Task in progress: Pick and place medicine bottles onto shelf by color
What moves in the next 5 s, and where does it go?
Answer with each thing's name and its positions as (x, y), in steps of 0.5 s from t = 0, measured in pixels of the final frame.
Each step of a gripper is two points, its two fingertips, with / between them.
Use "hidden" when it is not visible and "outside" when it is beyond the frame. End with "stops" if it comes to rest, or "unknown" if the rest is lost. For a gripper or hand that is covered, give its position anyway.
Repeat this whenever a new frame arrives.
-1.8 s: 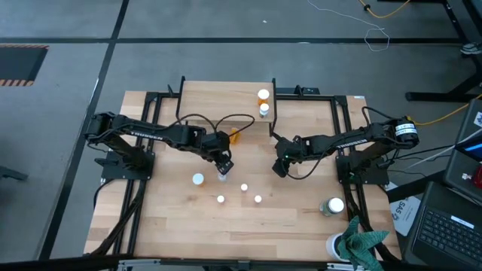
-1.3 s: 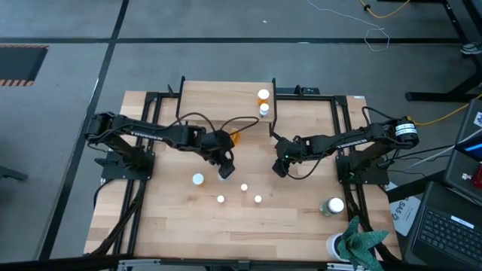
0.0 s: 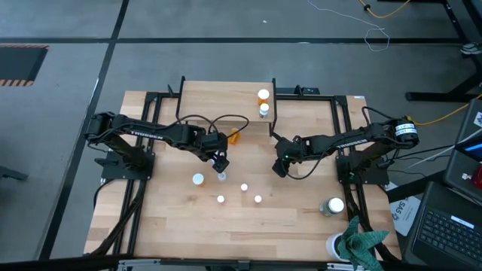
white bottle with blue label: (216, 156) (216, 156) (216, 156) (216, 156) hidden hidden hidden (215, 111) (205, 104) (201, 100) (202, 100)
robot's left gripper: (212, 154)/(223, 164) (212, 154)/(223, 164) (212, 154)/(223, 164) (212, 153)/(223, 162) (213, 152)/(225, 161) (215, 155)/(225, 162) (218, 156)/(223, 161) (214, 129)/(219, 132) (191, 93)/(198, 95) (196, 98)/(203, 101) (198, 93)/(207, 98)

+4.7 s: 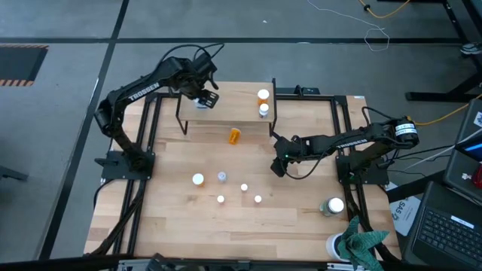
robot's left gripper: (198, 97)/(205, 101) (200, 86)/(210, 91) (208, 87)/(217, 94) (205, 124)/(212, 134) (200, 144)/(206, 155) (195, 163)/(200, 174) (197, 172)/(199, 184) stops

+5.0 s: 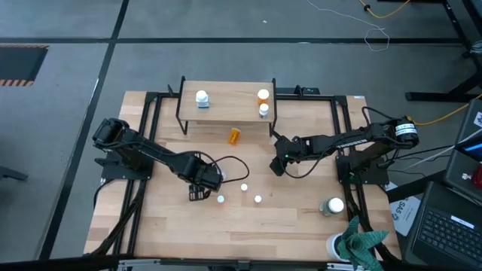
robot's left gripper: (199, 172)/(200, 184) (195, 170)/(198, 180) (196, 168)/(199, 179) (197, 163)/(200, 174) (197, 158)/(201, 168) (196, 161)/(195, 172) (188, 159)/(193, 169) stops
robot's right gripper: (273, 160)/(280, 153) (273, 160)/(280, 153) (273, 160)/(280, 153) (273, 160)/(280, 153) (273, 160)/(280, 153) (273, 160)/(279, 153) (272, 160)/(278, 153) (267, 159)/(274, 153) (264, 162)/(271, 157) (290, 171)/(298, 163) (327, 196)/(339, 192)

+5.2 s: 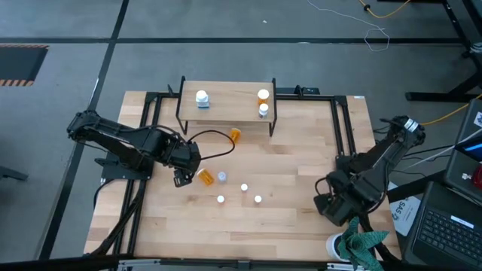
robot's right gripper: (332, 204)/(344, 200) (333, 208)/(345, 204) (333, 207)/(347, 203) (329, 208)/(346, 204) (325, 209)/(341, 205) (327, 211)/(341, 207) (327, 211)/(341, 208) (323, 212)/(337, 208) (320, 207)/(334, 205) (318, 204)/(332, 202) (319, 201)/(331, 199)

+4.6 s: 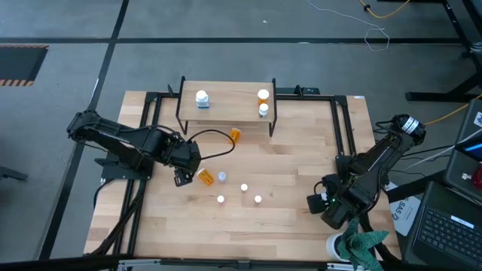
large green-label bottle with white cap: (330, 199) (330, 199) hidden hidden hidden hidden (246, 86) (247, 93) (247, 101) (247, 105) (249, 105)
robot's right gripper: (318, 204)/(332, 201) (321, 202)/(332, 200) (321, 207)/(339, 204) (322, 205)/(336, 203) (313, 197)/(324, 194) (283, 151)/(292, 145) (253, 91)/(259, 83) (242, 97)/(247, 89) (251, 105)/(257, 97) stops

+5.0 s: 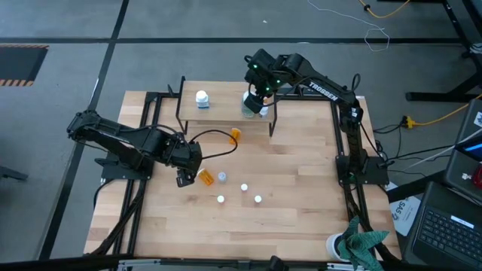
small vial with white cap: (244, 187) (244, 187) (244, 187) (244, 187) hidden hidden hidden hidden hidden hidden (234, 77)
robot's left gripper: (191, 157)/(193, 168) (190, 157)/(193, 168) (189, 158)/(192, 169) (177, 164)/(178, 176) (177, 161)/(178, 172) (160, 161)/(162, 173) (154, 152)/(156, 163) (155, 150)/(158, 161) stops
robot's right gripper: (249, 104)/(256, 95) (247, 96)/(254, 86) (261, 145)/(265, 131) (253, 175)/(257, 162) (243, 191)/(246, 177) (244, 193)/(246, 180) (241, 193)/(244, 179) (243, 193)/(245, 181) (243, 189)/(244, 183) (229, 149)/(230, 143) (230, 86)/(233, 81)

